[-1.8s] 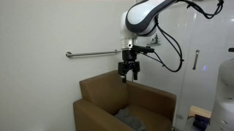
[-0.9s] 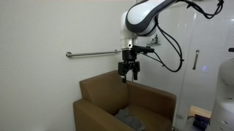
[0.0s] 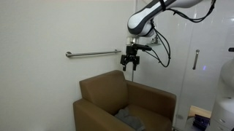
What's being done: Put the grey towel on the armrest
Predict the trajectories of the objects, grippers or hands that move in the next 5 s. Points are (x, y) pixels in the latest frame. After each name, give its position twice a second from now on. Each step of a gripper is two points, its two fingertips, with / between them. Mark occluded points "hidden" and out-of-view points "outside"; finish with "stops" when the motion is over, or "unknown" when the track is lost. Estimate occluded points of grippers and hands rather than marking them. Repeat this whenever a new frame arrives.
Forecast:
gripper: (134, 71)/(125, 71) (133, 74)/(124, 74) (132, 74)/(123, 75) (131, 86)/(122, 87) (128, 96)/(120, 99) (127, 104)/(121, 108) (128, 107)/(122, 111) (127, 109)/(121, 114) (125, 117)/(120, 122) (125, 119)/(120, 124) (125, 121)/(123, 123)

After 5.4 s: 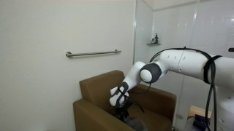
grey towel: (132, 124) (136, 125) (134, 125) (133, 125) (133, 124) (133, 123) (133, 120) (135, 115) (135, 111) (134, 106) (132, 107)
gripper: (127, 122)/(126, 124) (131, 124)/(130, 125) (127, 125)/(127, 126) (127, 125)/(127, 125) (129, 124)/(128, 124) (128, 123)/(128, 123) (127, 115)/(127, 115) (130, 110)/(130, 110) (130, 104)/(130, 104) (129, 100)/(129, 100) (127, 101)/(127, 101)

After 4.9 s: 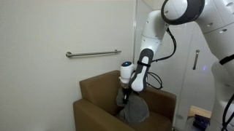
grey towel: (133, 107) (124, 104) (113, 99) (107, 102) (108, 111) (107, 111) (106, 112) (106, 112) (106, 113) stops
gripper: (128, 101)/(128, 101) (118, 99)/(118, 99) (107, 95)/(107, 95) (101, 100)/(101, 101) (104, 110)/(104, 111) (102, 113)/(102, 113) (102, 113)/(102, 113) (101, 113)/(101, 113) (100, 111)/(101, 114) (98, 108)/(100, 115) (98, 106)/(100, 115)

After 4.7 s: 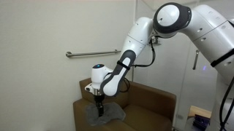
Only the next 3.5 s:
gripper: (98, 107)/(100, 116) (97, 105)/(99, 114) (97, 103)/(99, 112) (104, 100)/(106, 109) (117, 97)/(117, 105) (131, 95)/(129, 102) (140, 90)/(138, 96) (146, 86)/(144, 91)

